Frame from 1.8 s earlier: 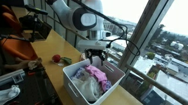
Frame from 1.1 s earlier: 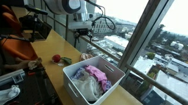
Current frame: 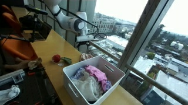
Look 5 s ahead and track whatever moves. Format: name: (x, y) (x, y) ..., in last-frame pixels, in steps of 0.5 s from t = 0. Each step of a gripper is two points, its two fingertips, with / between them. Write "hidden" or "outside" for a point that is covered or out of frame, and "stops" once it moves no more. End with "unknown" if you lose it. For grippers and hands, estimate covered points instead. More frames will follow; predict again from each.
peach cloth: (88, 59) (88, 59) (88, 59) (88, 59) (89, 58) (91, 56) (95, 51) (101, 43) (111, 33) (119, 26) (118, 34)
gripper: (87, 49)/(79, 50) (92, 55)/(84, 56) (91, 60)/(83, 61) (91, 62)/(85, 63) (92, 61)/(91, 62) (96, 54)/(96, 54) (96, 44)/(95, 44) (104, 30)/(103, 30) (119, 10)/(118, 11) outside (131, 5)/(129, 6)

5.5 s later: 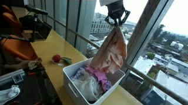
peach cloth: (111, 53) (106, 58) (102, 62) (102, 64) (101, 66) stops
gripper: (120, 32)/(119, 32) (110, 45)/(109, 45) (104, 49)/(102, 49) (107, 47)/(98, 47) (104, 40)/(91, 42) (80, 42)/(69, 43) (63, 47)/(52, 47) (55, 51)/(45, 51) (54, 55)/(44, 54) (55, 53)/(45, 52) (58, 51)/(48, 51)

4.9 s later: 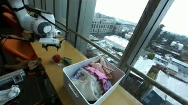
red plush radish with green leaves: (61, 60) (61, 60) (60, 60) (60, 60) (62, 59) (64, 58) (68, 56) (77, 52) (84, 55) (88, 67) (90, 75)
gripper: (57, 51)/(48, 51) (60, 54)/(50, 54) (58, 57)/(48, 57) (55, 59)/(50, 58) (53, 59)/(52, 59) (55, 58)/(55, 58) (64, 51)/(64, 51) (71, 44)/(70, 44) (79, 45)/(78, 45) (82, 59)/(81, 58) (84, 72)/(80, 71)

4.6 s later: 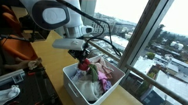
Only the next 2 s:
red plush radish with green leaves: (88, 69) (89, 75) (72, 74) stops
gripper: (82, 63)/(81, 63) (84, 71)/(79, 70) (84, 61)/(73, 60) (75, 48)/(62, 48) (68, 45)/(56, 46)

